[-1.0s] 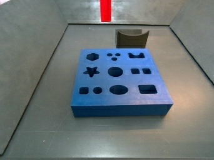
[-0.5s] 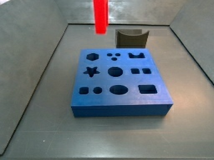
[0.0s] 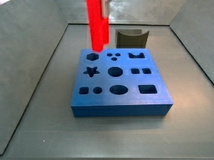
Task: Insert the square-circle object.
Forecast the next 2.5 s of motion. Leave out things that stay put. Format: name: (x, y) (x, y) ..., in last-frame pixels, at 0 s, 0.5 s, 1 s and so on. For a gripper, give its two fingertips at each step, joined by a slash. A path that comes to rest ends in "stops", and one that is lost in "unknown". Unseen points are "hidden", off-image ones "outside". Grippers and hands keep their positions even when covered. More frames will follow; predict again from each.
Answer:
red square-circle peg: (98, 23) (94, 39) (90, 50) (87, 61) (87, 67) (83, 75)
blue board with shaped holes: (120, 82) (120, 82) (120, 82) (120, 82) (120, 82) (114, 81)
robot gripper: (105, 17)/(94, 15) (101, 36)/(91, 32) (94, 48)/(89, 42) (88, 59)/(87, 52) (87, 65)/(88, 58) (82, 74)/(83, 67)

